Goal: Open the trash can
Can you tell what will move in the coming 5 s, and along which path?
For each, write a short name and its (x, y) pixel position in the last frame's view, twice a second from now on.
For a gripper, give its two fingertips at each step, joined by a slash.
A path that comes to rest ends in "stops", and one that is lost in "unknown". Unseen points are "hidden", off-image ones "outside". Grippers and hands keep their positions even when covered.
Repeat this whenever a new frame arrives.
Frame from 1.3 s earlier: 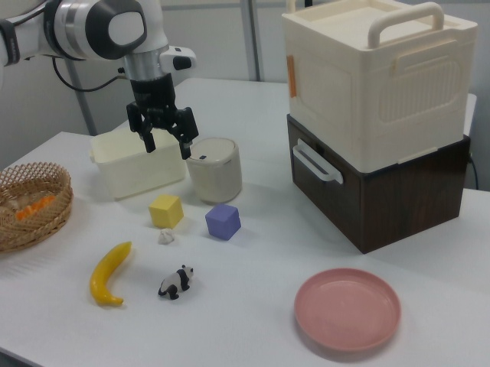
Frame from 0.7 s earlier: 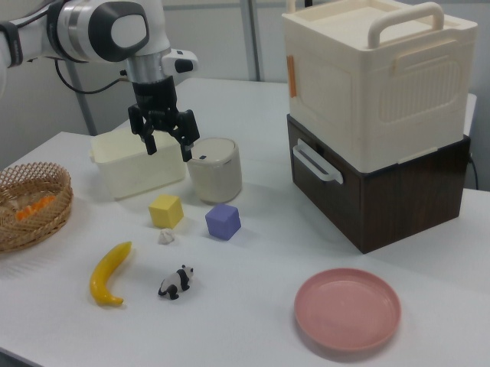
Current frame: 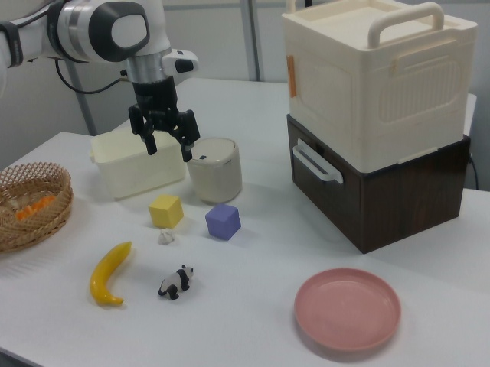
gripper: (188, 160)/(155, 154) (190, 160)/(158, 154) (194, 160)/(162, 153) (193, 159)/(161, 153) (196, 156)/(164, 150) (206, 149)/(178, 143) (203, 130)/(197, 129) (210, 110)/(204, 109) (200, 122)/(194, 121) (205, 151)/(200, 149) (204, 145)/(199, 144)

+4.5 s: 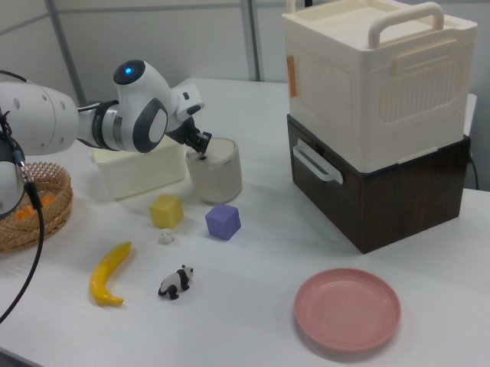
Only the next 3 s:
small cream trash can: (214, 171) (214, 169) (214, 166) (214, 162) stops
gripper: (205, 151)/(200, 150) (204, 143)/(199, 141) (189, 75)/(182, 74) (191, 80)/(164, 72) (172, 107)/(144, 98) (158, 153)/(130, 145) (159, 155)/(131, 148)

